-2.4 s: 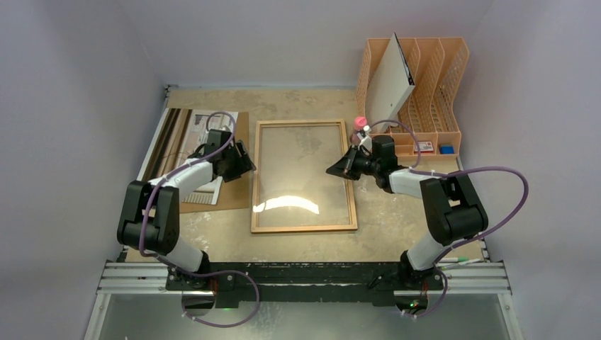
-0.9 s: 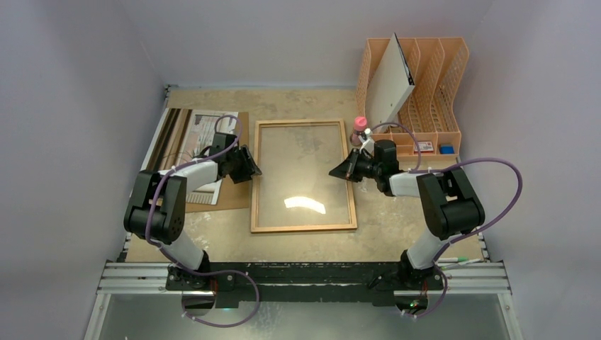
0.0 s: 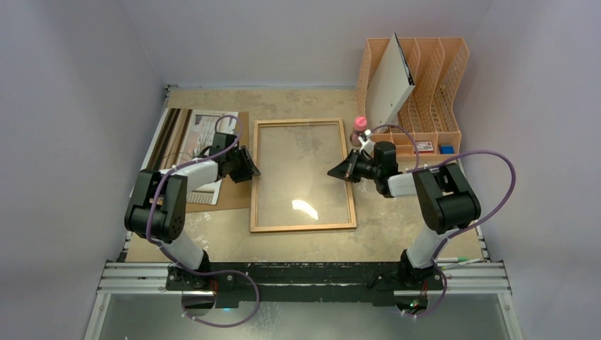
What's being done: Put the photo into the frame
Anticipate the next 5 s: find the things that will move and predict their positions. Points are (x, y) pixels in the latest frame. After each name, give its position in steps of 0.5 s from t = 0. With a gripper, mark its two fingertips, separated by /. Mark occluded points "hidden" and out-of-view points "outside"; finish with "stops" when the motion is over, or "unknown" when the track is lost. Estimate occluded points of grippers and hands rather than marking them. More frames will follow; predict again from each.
robot's left gripper: (253, 176)/(260, 173) (253, 176)/(259, 173) (253, 175)/(259, 173) (253, 175)/(258, 173) (252, 176)/(258, 173) (251, 178)/(260, 174) (242, 178)/(254, 172) (201, 163)/(221, 151) (207, 184)/(222, 174) (202, 167)/(216, 156) (173, 160)/(186, 148)
robot's right gripper: (327, 173)/(327, 173) (328, 174)/(328, 174) (324, 173)/(327, 175) (324, 171)/(335, 177) (340, 163)/(357, 168) (346, 166)/(363, 170) (346, 166)/(362, 170) (313, 160)/(327, 161) (266, 176)/(278, 177) (245, 185)/(255, 188) (226, 181)/(236, 184)

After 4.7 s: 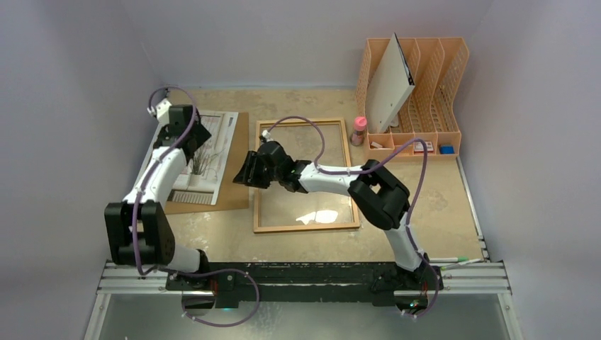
printed photo: (188, 156) (188, 156) (189, 156) (189, 156) (189, 155) (194, 156) (218, 146) (258, 134) (299, 128) (322, 124) (331, 127)
robot's left gripper: (186, 149)/(201, 136) (173, 166)/(185, 155) (178, 178)/(189, 168) (178, 178)/(189, 169) (179, 178)/(189, 169) (179, 177)/(188, 169) (191, 152)/(209, 142) (192, 155)/(212, 145) (197, 159)/(216, 148) (201, 155)/(218, 143) (210, 144)/(224, 131)
robot's right gripper: (235, 181)/(245, 184) (223, 182)/(233, 186) (216, 181)/(225, 186) (210, 181)/(219, 186) (209, 179)/(215, 184) (214, 182)/(214, 182) (237, 161)/(237, 161) (283, 150)/(283, 150) (318, 137)/(318, 137) (351, 109)/(351, 109) (315, 131)/(315, 131)

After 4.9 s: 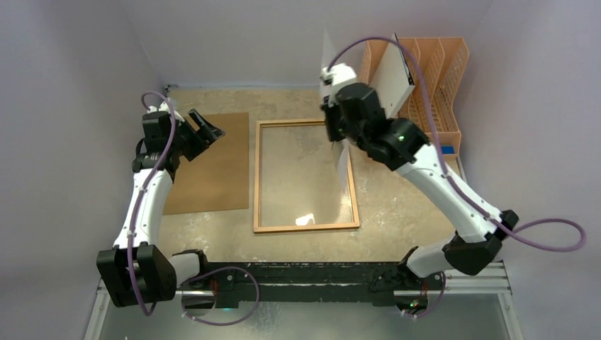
printed photo: (335, 120) (303, 175) (298, 175) (294, 177) (291, 178) (296, 174) (302, 171) stops
robot's left gripper: (208, 145)/(223, 132) (220, 143)/(230, 128) (244, 159)/(255, 144) (248, 172)/(257, 161) (253, 172)/(254, 171) (258, 152)/(259, 152) (268, 151)/(269, 151) (271, 152)/(272, 152) (273, 157)/(277, 153) (255, 159)/(269, 151) (201, 148)/(218, 138)
robot's right gripper: (327, 120)/(327, 120) (287, 172)/(287, 172) (272, 178)/(272, 178) (265, 190)/(266, 190) (256, 192)/(270, 181) (307, 167)/(323, 168) (334, 166)/(350, 173) (342, 169)/(356, 177) (342, 170)/(356, 178) (342, 171)/(357, 179) (335, 159)/(350, 165)

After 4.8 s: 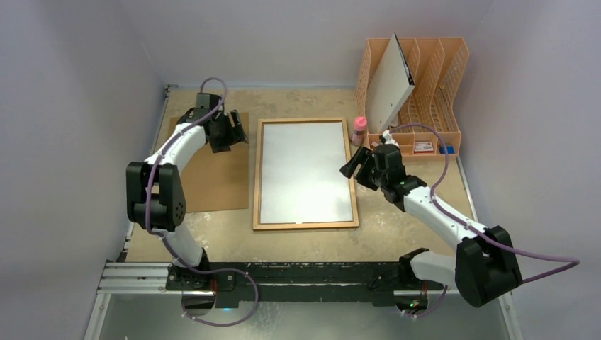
brown backing board: (207, 162) (207, 162) (207, 162) (207, 162) (207, 162) (209, 160) (207, 156) (203, 150) (221, 155) (230, 158) (231, 157)
robot's left gripper: (230, 148)/(247, 141) (166, 155)/(184, 143) (157, 179)/(172, 166) (160, 177)/(172, 164) (160, 177)/(173, 163) (164, 172)/(173, 159) (167, 168)/(173, 157) (166, 175)/(174, 163) (189, 181)/(197, 170) (194, 183)/(203, 173) (195, 183)/(204, 173)
robot's right gripper: (342, 169)/(357, 177) (299, 156)/(314, 160) (240, 163)/(256, 165) (238, 176)/(253, 178) (234, 176)/(249, 178) (233, 178)/(248, 182) (236, 172)/(247, 176) (231, 151)/(240, 155) (243, 159)/(251, 163) (252, 166)/(261, 170) (257, 173)/(261, 174)

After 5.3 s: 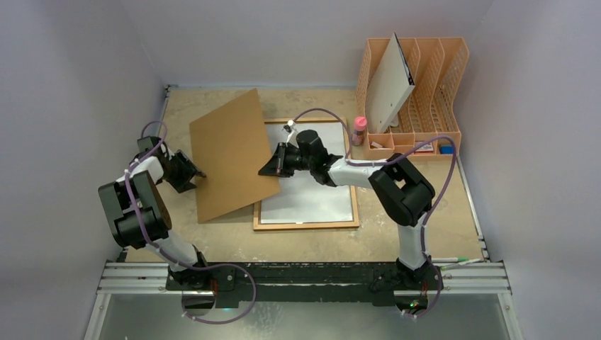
brown backing board: (230, 157) (232, 136) (237, 98) (235, 75) (231, 59) (221, 65) (212, 75) (220, 73) (234, 78) (261, 77) (286, 78)
robot's left gripper: (195, 185)/(204, 174) (171, 138)/(182, 127) (173, 106)/(184, 95) (203, 80)/(215, 75) (226, 77)/(245, 70) (212, 75)/(231, 66) (210, 88)/(216, 84) (214, 86)/(216, 85) (227, 80)/(229, 79) (249, 71)/(250, 71) (257, 79)/(258, 79)
robot's right gripper: (260, 173)/(260, 173) (263, 155)/(263, 155) (267, 128)/(267, 128) (266, 117)/(266, 117) (265, 110)/(265, 110) (254, 118)/(254, 118) (239, 125)/(239, 125) (229, 130)/(252, 114) (252, 129)/(276, 103) (320, 94)/(340, 92) (335, 105)/(347, 100)

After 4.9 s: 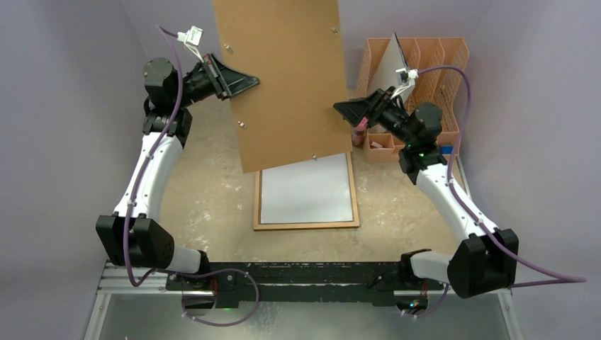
brown backing board: (285, 77) (287, 84) (292, 91) (296, 98) (296, 117) (294, 136) (289, 149) (284, 155) (283, 157) (281, 159) (281, 162)
robot's left gripper: (258, 79)/(259, 79) (257, 84)/(257, 84) (260, 93)/(260, 93) (260, 97)/(260, 97) (247, 93)/(255, 91) (230, 88)/(247, 83) (228, 93)/(247, 86) (214, 103)/(238, 97) (215, 90)/(239, 87) (232, 85)/(253, 86) (238, 94)/(251, 96)
robot's right gripper: (334, 104)/(347, 101) (335, 112)/(345, 106) (335, 112)/(340, 105) (334, 114)/(334, 114) (333, 123)/(333, 123) (329, 143)/(329, 143) (318, 149)/(318, 149) (313, 153)/(313, 153) (313, 155)/(313, 155) (310, 159)/(310, 159) (310, 159)/(310, 159)

